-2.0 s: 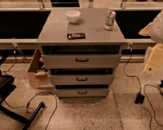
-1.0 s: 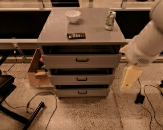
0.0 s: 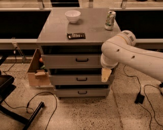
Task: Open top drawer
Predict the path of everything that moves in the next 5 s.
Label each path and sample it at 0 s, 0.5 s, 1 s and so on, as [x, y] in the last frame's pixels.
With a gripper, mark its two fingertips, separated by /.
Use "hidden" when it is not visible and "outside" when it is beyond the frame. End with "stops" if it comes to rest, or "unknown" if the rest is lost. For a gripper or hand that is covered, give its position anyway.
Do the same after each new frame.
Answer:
robot gripper with yellow fingers: [104, 82]/[103, 76] [104, 82]/[103, 76] [103, 81]/[103, 75] [104, 77]/[103, 72] [105, 74]/[104, 69] [105, 74]/[105, 69] [105, 73]/[105, 69] [106, 73]/[105, 68] [106, 74]/[105, 69] [106, 75]/[105, 70] [106, 77]/[106, 72]

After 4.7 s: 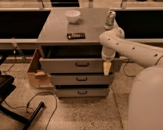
gray drawer with black handle: [81, 56] [81, 57] [81, 59] [81, 61] [82, 62] [82, 63] [82, 63] [82, 64] [82, 66] stops
robot gripper with yellow fingers: [106, 75]/[105, 70] [106, 79]/[106, 73] [107, 79]/[106, 74] [108, 80]/[107, 75] [109, 82]/[108, 77] [110, 83]/[109, 77] [111, 83]/[110, 78] [112, 85]/[111, 80] [113, 87]/[112, 81] [114, 88]/[113, 82] [114, 87]/[113, 82]

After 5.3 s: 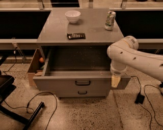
gray drawer with black handle: [82, 67] [82, 67] [82, 67] [82, 70] [82, 73] [82, 73] [82, 74] [82, 75] stops
robot gripper with yellow fingers: [114, 87]/[113, 82] [115, 91]/[114, 85] [116, 94]/[114, 88] [117, 98]/[116, 92] [119, 98]/[118, 92] [120, 99]/[118, 93] [122, 101]/[121, 95] [123, 102]/[121, 96] [124, 103]/[122, 97] [124, 104]/[122, 98] [127, 104]/[126, 97]

